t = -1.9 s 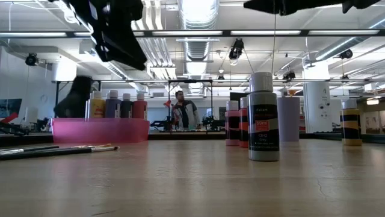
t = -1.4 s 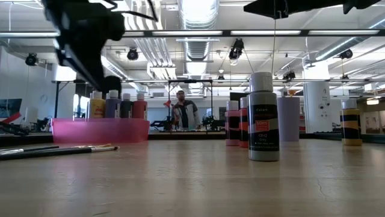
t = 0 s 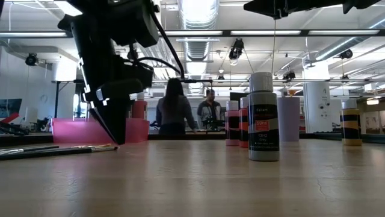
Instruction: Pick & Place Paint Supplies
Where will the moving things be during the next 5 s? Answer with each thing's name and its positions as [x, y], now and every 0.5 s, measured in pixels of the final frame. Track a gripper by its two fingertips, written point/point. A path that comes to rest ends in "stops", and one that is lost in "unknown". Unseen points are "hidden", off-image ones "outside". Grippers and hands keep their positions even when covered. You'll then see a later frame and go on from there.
black paintbrush with dark bristles: [57, 153] [57, 153] [57, 153] [78, 133] [113, 101] [147, 68] [160, 49] [157, 39] [155, 34] stops
robot's left gripper: [117, 140]/[122, 142] [117, 142]/[121, 144] [115, 148]/[119, 150] [117, 149]/[118, 150] [133, 137]/[133, 137] [181, 56]/[181, 56] [182, 0]/[182, 0] outside outside stops
robot's right gripper: [243, 8]/[243, 8] [243, 9]/[243, 9] [243, 9]/[243, 9] [243, 10]/[243, 10] [243, 11]/[243, 11] [243, 16]/[243, 16] [222, 17]/[222, 17] [198, 14]/[196, 19] [179, 6]/[176, 15] [160, 6]/[159, 13] [159, 3]/[159, 8]

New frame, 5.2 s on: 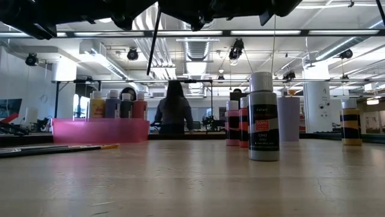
black paintbrush with dark bristles: [155, 36] [152, 39] [155, 40] [196, 43] [247, 31] [269, 53] [276, 68] [278, 81] [280, 93] [285, 107] [287, 113]
robot's left gripper: outside outside outside [163, 16]/[165, 13] [164, 26]/[165, 24] stops
robot's right gripper: [159, 3]/[159, 7] [155, 7]/[155, 9] [156, 12]/[156, 13] [195, 30]/[195, 30] [244, 17]/[245, 17] [263, 40]/[263, 40] [267, 59]/[268, 59] [272, 68]/[272, 68] [274, 80]/[274, 80] [279, 92]/[279, 92] [280, 94]/[280, 94]

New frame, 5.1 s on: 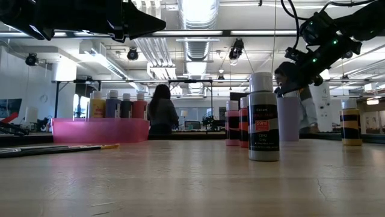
robot's left gripper: [164, 27]/[165, 25] [164, 27]/[165, 25] [164, 27]/[165, 25] [164, 27]/[165, 25] [164, 27]/[165, 25] [164, 27]/[165, 25] [164, 29]/[165, 26] [146, 58]/[146, 56] [129, 70]/[130, 68] [120, 97]/[121, 96] [119, 117]/[122, 117]
robot's right gripper: [280, 94]/[280, 94] [280, 94]/[280, 94] [280, 94]/[280, 94] [279, 95]/[283, 96] [271, 68]/[276, 69] [255, 32]/[255, 36] [237, 13]/[236, 14] [227, 14]/[227, 14] stops

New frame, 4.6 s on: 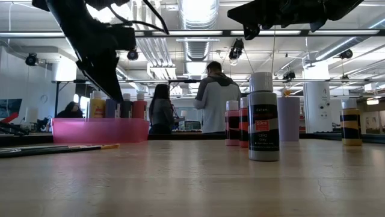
black paintbrush with yellow bristles: [58, 151] [58, 151] [58, 151] [58, 151] [58, 151] [67, 149] [92, 129] [124, 83] [150, 47] [151, 47] [153, 48]
thin black paintbrush: [46, 149] [46, 149] [46, 149] [46, 149] [46, 149] [41, 149] [37, 147] [42, 147] [46, 148] stops
small paintbrush with silver ferrule: [42, 149] [42, 149] [42, 149] [42, 149] [42, 149] [49, 146] [66, 143] [82, 144] [95, 145] stops
robot's left gripper: [120, 101]/[121, 100] [118, 121]/[121, 122] [118, 136]/[122, 137] [114, 140]/[118, 142] [113, 145]/[117, 147] [121, 145]/[121, 145] [148, 127]/[148, 127] [164, 43]/[164, 43] [166, 1]/[166, 1] stops
robot's right gripper: [227, 14]/[227, 14] [227, 15]/[227, 15] [227, 15]/[227, 15] [227, 15]/[227, 15] [227, 15]/[227, 15] [227, 15]/[227, 15] [227, 17]/[227, 17] [227, 15]/[227, 15] [213, 7]/[212, 8] [184, 8]/[180, 16] [161, 15]/[159, 23]

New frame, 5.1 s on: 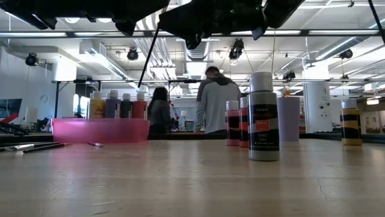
black paintbrush with yellow bristles: [153, 48] [152, 48] [151, 52] [196, 39] [241, 25] [262, 55] [277, 78] [280, 90] [284, 102] [286, 110] [286, 112]
robot's left gripper: [168, 3]/[168, 3] [168, 3]/[168, 3] [168, 7]/[168, 6] [168, 13]/[167, 7] [168, 16]/[167, 10] stops
robot's right gripper: [160, 17]/[158, 23] [159, 13]/[158, 15] [159, 20]/[159, 21] [177, 30]/[177, 31] [240, 17]/[240, 17] [264, 48]/[264, 48] [272, 63]/[272, 63] [275, 73]/[276, 73] [279, 86]/[279, 86] [282, 91]/[282, 91] [282, 97]/[282, 97]

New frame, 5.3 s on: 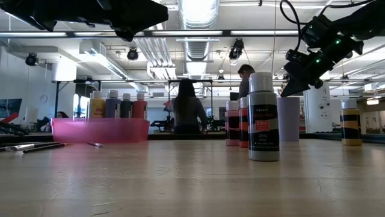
robot's left gripper: [168, 18]/[167, 11] [168, 18]/[167, 11] [168, 18]/[167, 12] [167, 27]/[166, 22] [147, 52]/[148, 50] [90, 60]/[94, 59] [55, 82]/[60, 83] [30, 103]/[34, 107] [20, 116]/[22, 123] [17, 123]/[18, 131] [4, 129]/[7, 138]
robot's right gripper: [282, 98]/[282, 98] [279, 91]/[283, 92] [270, 67]/[274, 69] [251, 31]/[251, 33] [240, 11]/[239, 12] [218, 28]/[217, 30] [217, 27]/[217, 30] [217, 27]/[217, 30] [218, 30]/[217, 31] stops

